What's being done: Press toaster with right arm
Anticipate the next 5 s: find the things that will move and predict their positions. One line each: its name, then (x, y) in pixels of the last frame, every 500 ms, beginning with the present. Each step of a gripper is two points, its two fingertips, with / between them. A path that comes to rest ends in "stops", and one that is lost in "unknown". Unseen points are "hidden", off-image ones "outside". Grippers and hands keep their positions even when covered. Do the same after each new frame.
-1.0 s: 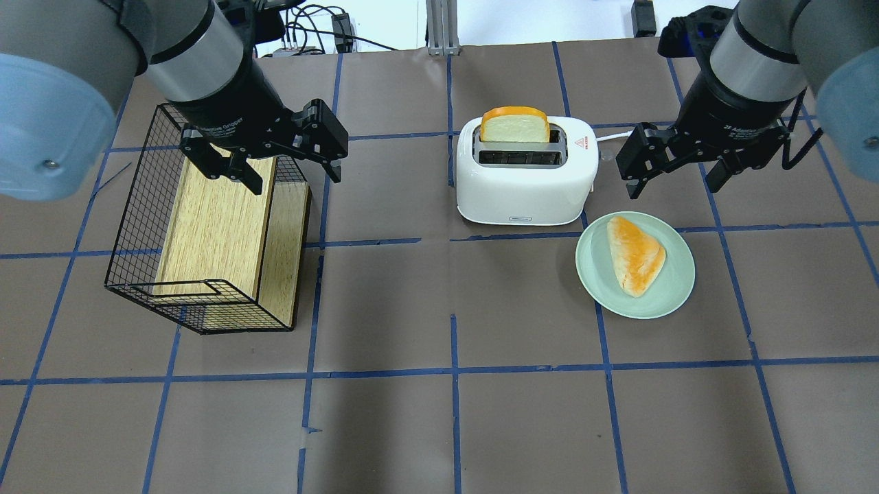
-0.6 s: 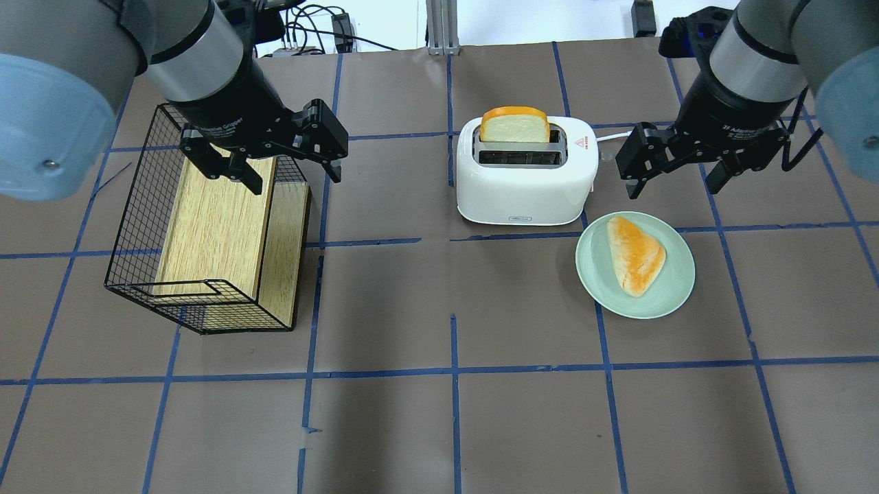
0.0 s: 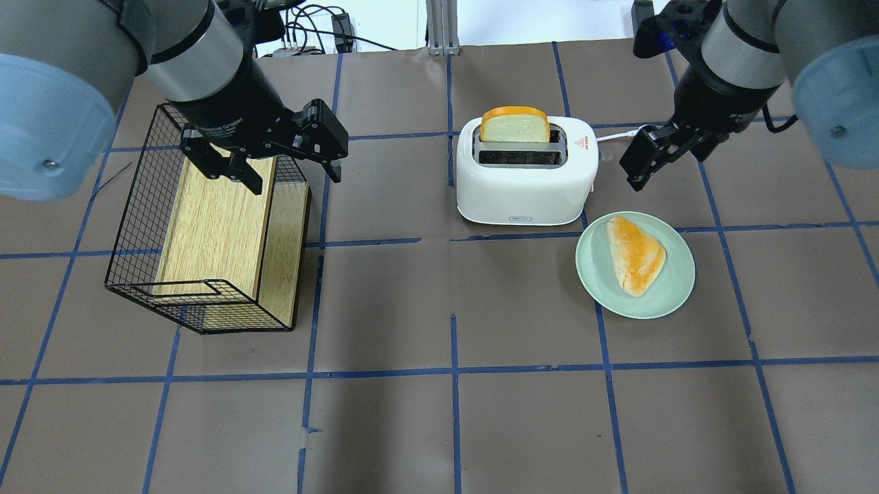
right gripper: (637, 188)/(698, 159) (642, 159)/(676, 146) (638, 145)/(654, 143) (619, 158)/(634, 158) (609, 164)/(624, 164) (607, 166)/(621, 166) (607, 169)/(621, 170) (606, 172)/(619, 173) (606, 176)/(618, 176) (607, 176)/(619, 177) (607, 164)/(619, 163)

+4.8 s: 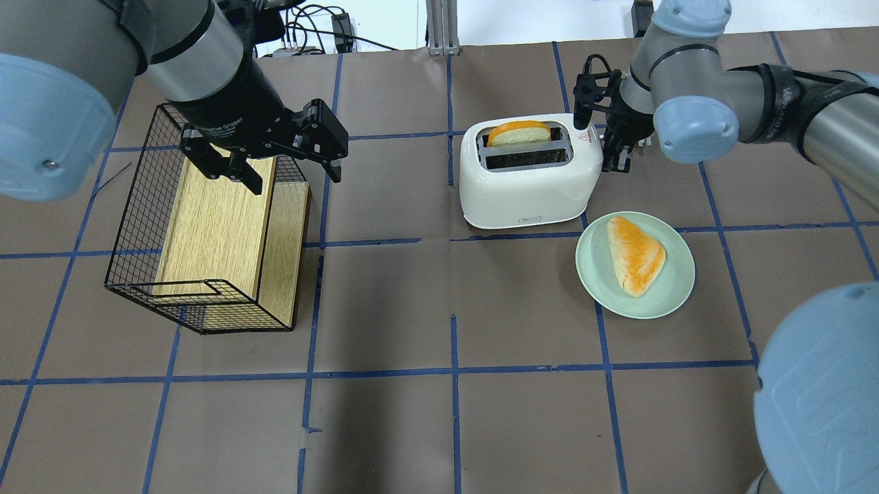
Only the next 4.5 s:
right gripper: (607, 170)/(619, 172) (610, 155)/(622, 151) (624, 171)/(639, 160) (635, 184)/(672, 156) (641, 185)/(692, 151) stops

